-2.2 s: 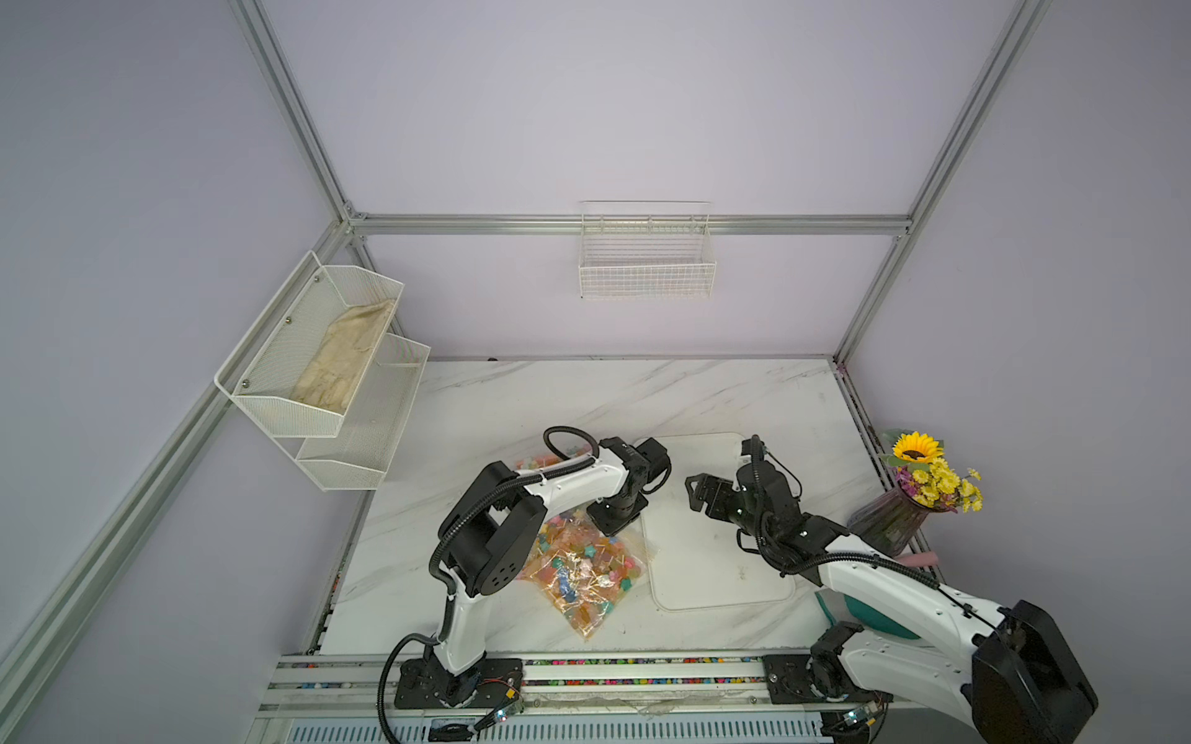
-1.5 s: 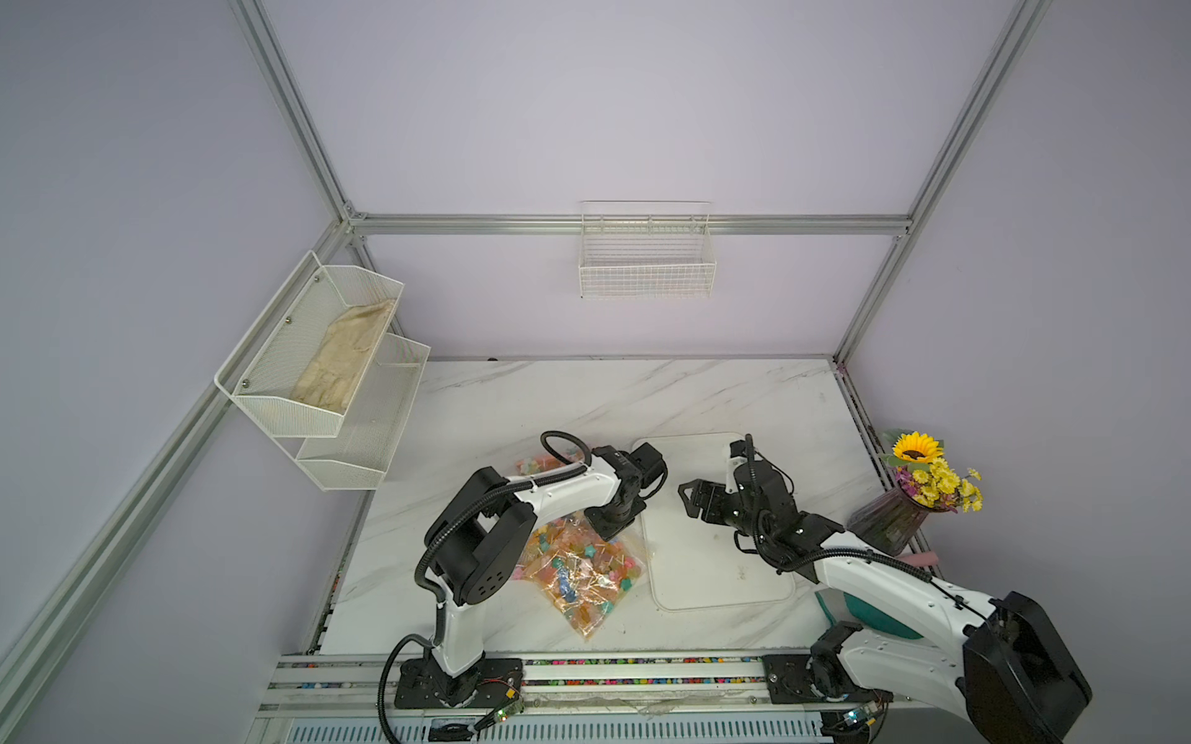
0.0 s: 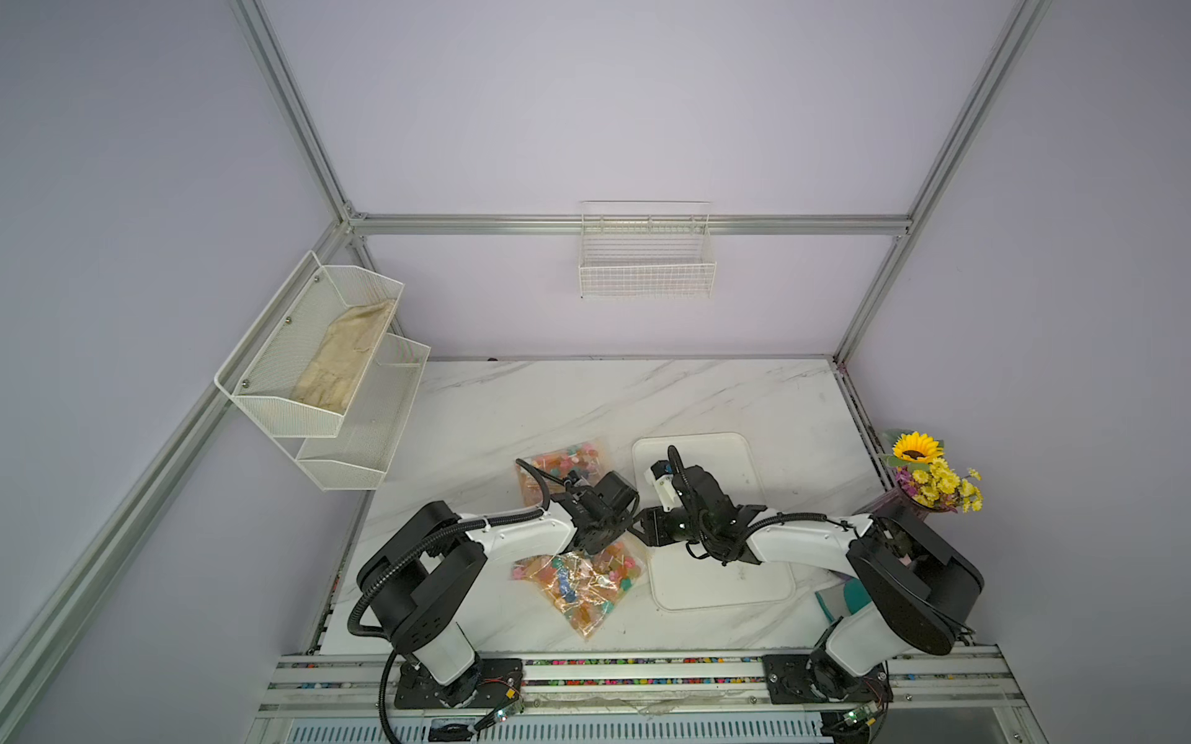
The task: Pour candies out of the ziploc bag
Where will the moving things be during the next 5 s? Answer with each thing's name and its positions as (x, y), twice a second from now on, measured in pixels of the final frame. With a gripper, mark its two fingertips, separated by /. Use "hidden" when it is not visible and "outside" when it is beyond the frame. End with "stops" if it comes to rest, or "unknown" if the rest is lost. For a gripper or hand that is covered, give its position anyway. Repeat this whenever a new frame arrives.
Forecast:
robot's left gripper: (615, 524)/(615, 524) (614, 524)/(615, 523) (614, 525)/(614, 524) (612, 526)/(612, 525) (610, 527)/(610, 527) (609, 526)/(609, 525) (603, 531)/(604, 530) (594, 536)/(595, 535) (584, 539)/(601, 522) (588, 530)/(606, 514) (591, 528)/(607, 514)

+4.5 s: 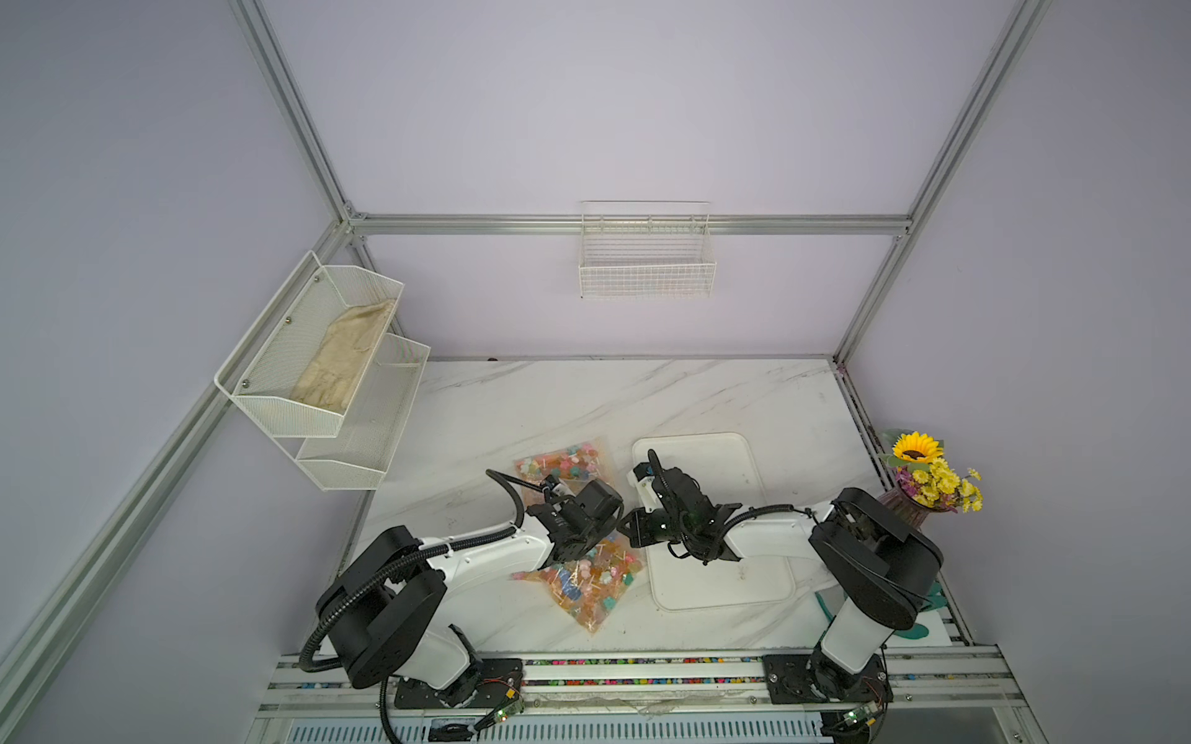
robot's left gripper: (588, 530)/(606, 514) (591, 528)/(607, 514) (599, 518)/(614, 507) (608, 514)/(614, 510) (611, 512)/(620, 505) (611, 513)/(618, 508) (611, 504)/(619, 496) (604, 516)/(612, 508) stops

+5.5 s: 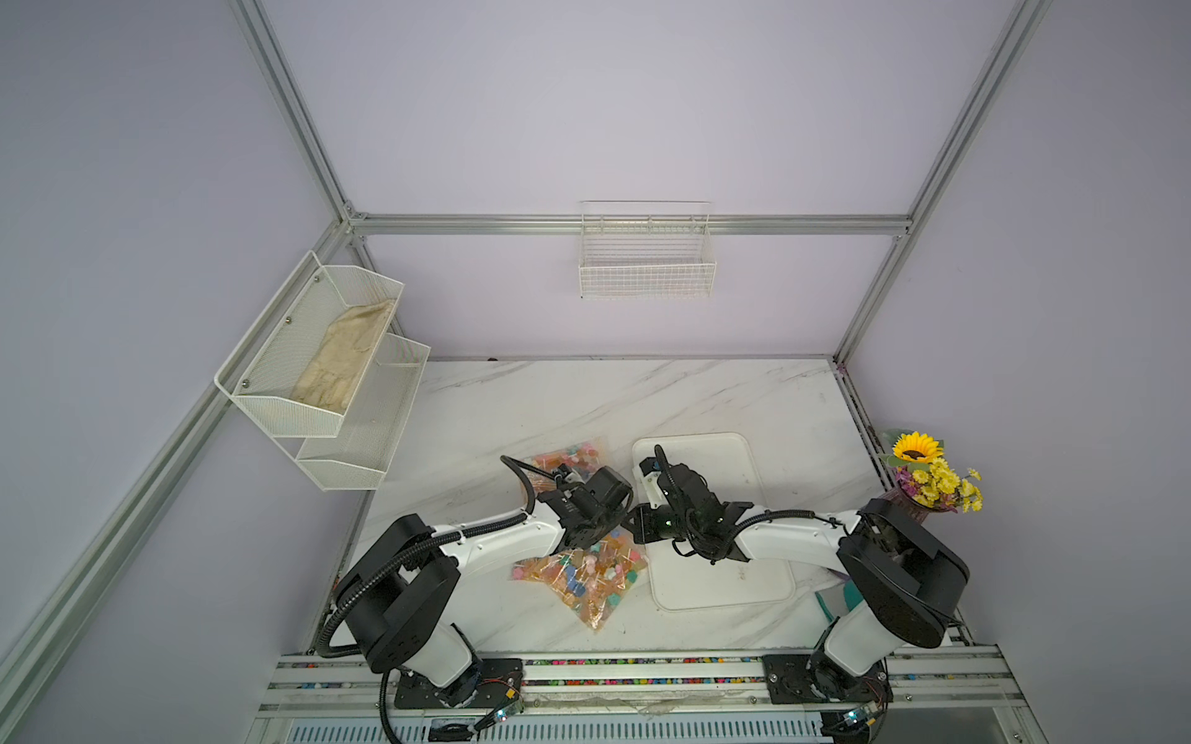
robot's left gripper: (604, 519)/(612, 511) (605, 517)/(613, 511) (609, 513)/(615, 508) (610, 513)/(614, 510) (613, 512)/(614, 512) (613, 512)/(614, 512) (608, 519)/(609, 518) (605, 524)/(606, 523) (600, 526)/(600, 525) (589, 535)/(589, 534) (585, 533)/(586, 532)

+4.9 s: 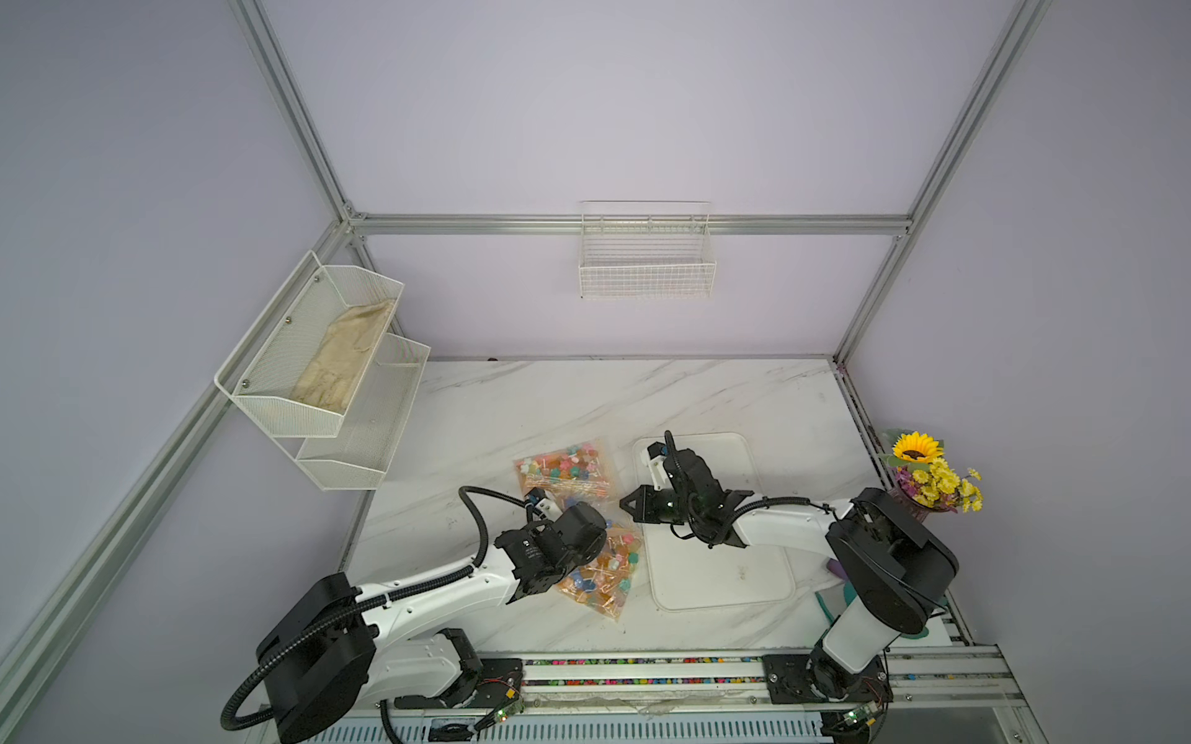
robot's left gripper: (586, 534)/(587, 533) (589, 523)/(592, 521) (555, 529)/(588, 501) (545, 588)/(576, 558) (561, 584)/(582, 562) (566, 570)/(570, 565) (560, 569)/(560, 568) (535, 565)/(538, 561) (542, 571)/(558, 552) (549, 572)/(562, 557) (556, 564)/(556, 564)
robot's right gripper: (622, 503)/(623, 503) (624, 496)/(625, 496) (616, 478)/(635, 476) (589, 496)/(613, 480) (591, 522)/(604, 513) (597, 516)/(598, 514) stops

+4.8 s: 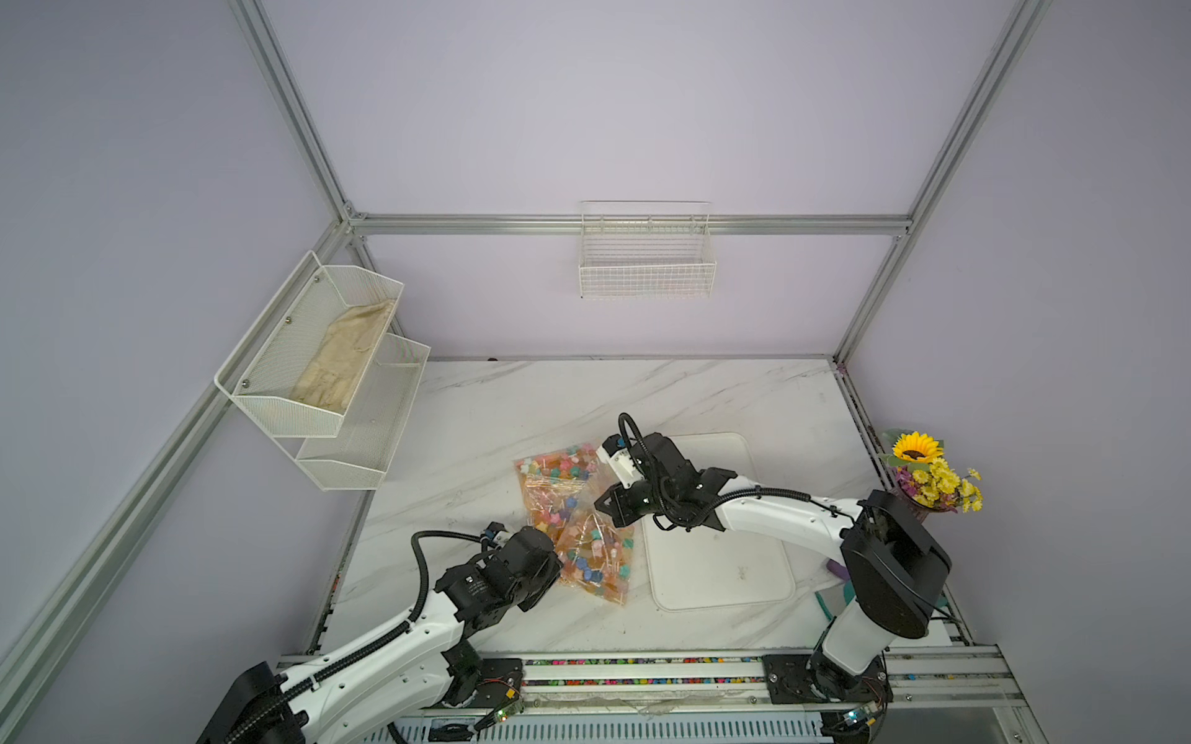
ziploc bag of colorful candies: (584, 551) (583, 552) (583, 551) (584, 551) (584, 551) (584, 551) (584, 551) (583, 548) (580, 540) (575, 529) (575, 515)
robot's left gripper: (555, 566)/(557, 563) (551, 560)/(552, 559) (538, 535)/(539, 534) (540, 529)/(560, 513) (534, 555)/(553, 536) (549, 554)/(560, 542) (554, 549)/(555, 548) (554, 549)/(554, 548) (554, 534)/(555, 533) (557, 525)/(557, 525) (561, 512)/(562, 512)

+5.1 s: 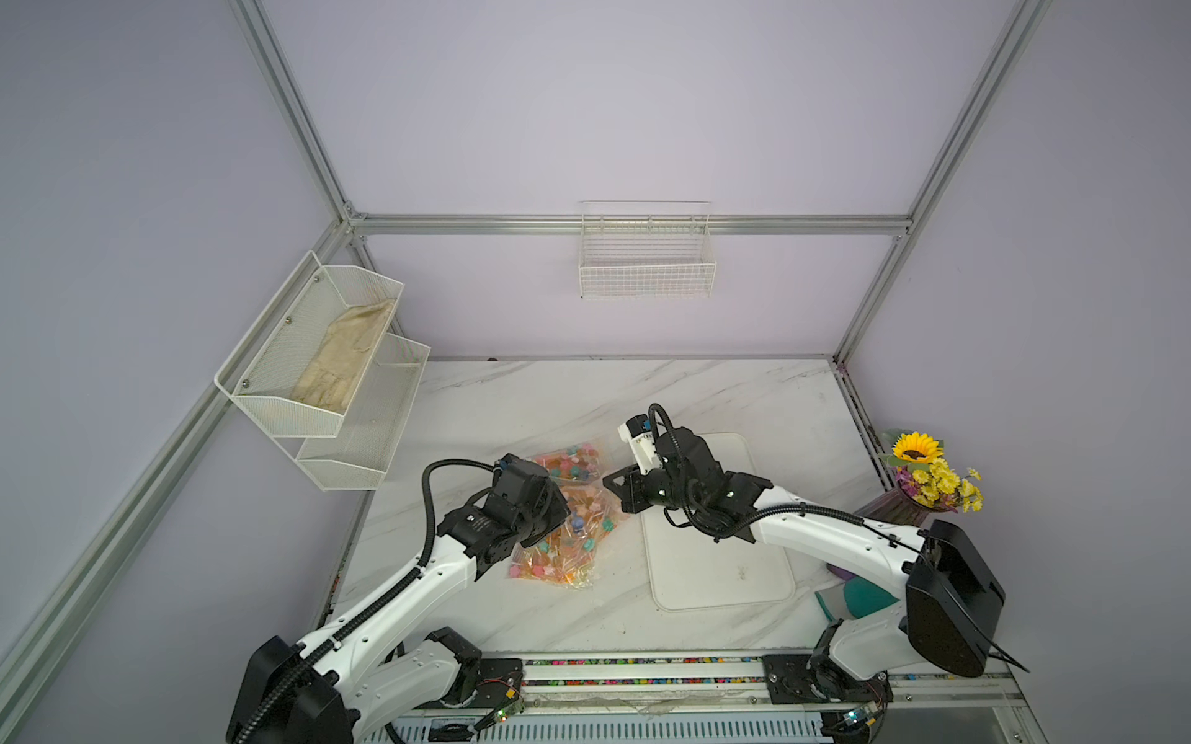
ziploc bag of colorful candies: (575, 511) (607, 487) (631, 478) (639, 473) (649, 474) (657, 475) (662, 477) (665, 479) stops
robot's left gripper: (564, 507)/(564, 506) (590, 470)/(591, 469) (616, 454)/(616, 454) (629, 441)/(630, 441) (645, 438)/(646, 438) (653, 435)/(654, 435) (656, 434)/(657, 434) (660, 438)/(661, 438) (665, 436)/(665, 436) (664, 443)/(665, 443) (673, 443)/(674, 443)
robot's right gripper: (604, 481)/(605, 481) (644, 455)/(646, 455) (670, 455)/(671, 455) (679, 457)/(680, 457) (682, 463)/(684, 464) (685, 466)/(687, 466) (688, 467)/(690, 468) stops

